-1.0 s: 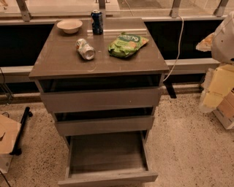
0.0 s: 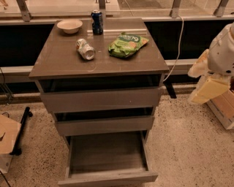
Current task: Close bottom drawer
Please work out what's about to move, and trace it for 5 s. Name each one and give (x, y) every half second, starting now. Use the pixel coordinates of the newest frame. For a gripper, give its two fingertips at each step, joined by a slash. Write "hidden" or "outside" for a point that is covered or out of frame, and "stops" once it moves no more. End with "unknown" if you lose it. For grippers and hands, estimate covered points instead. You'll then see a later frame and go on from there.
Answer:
robot gripper with yellow fingers: (189, 74)/(190, 101) (176, 106)/(177, 112) (170, 121)/(170, 126) (163, 137)/(163, 142) (156, 153)/(156, 159) (153, 158)/(154, 163) (150, 164)/(150, 169) (146, 172)/(146, 177) (141, 177)/(141, 182) (139, 179)/(139, 183) (140, 181)/(140, 184)

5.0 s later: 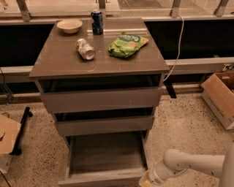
gray wooden drawer: (107, 158) (107, 158) (107, 158) (107, 156) (107, 152) (107, 151) (106, 148) (106, 143) (105, 136) stops
robot gripper with yellow fingers: (140, 181)/(140, 184) (139, 182)/(140, 186) (139, 184)/(139, 186) (138, 183)/(138, 186) (137, 181)/(137, 184) (137, 181)/(137, 184) (135, 175)/(135, 178) (131, 166)/(132, 169) (128, 155)/(129, 158) (127, 152)/(128, 155) (127, 145)/(128, 148)

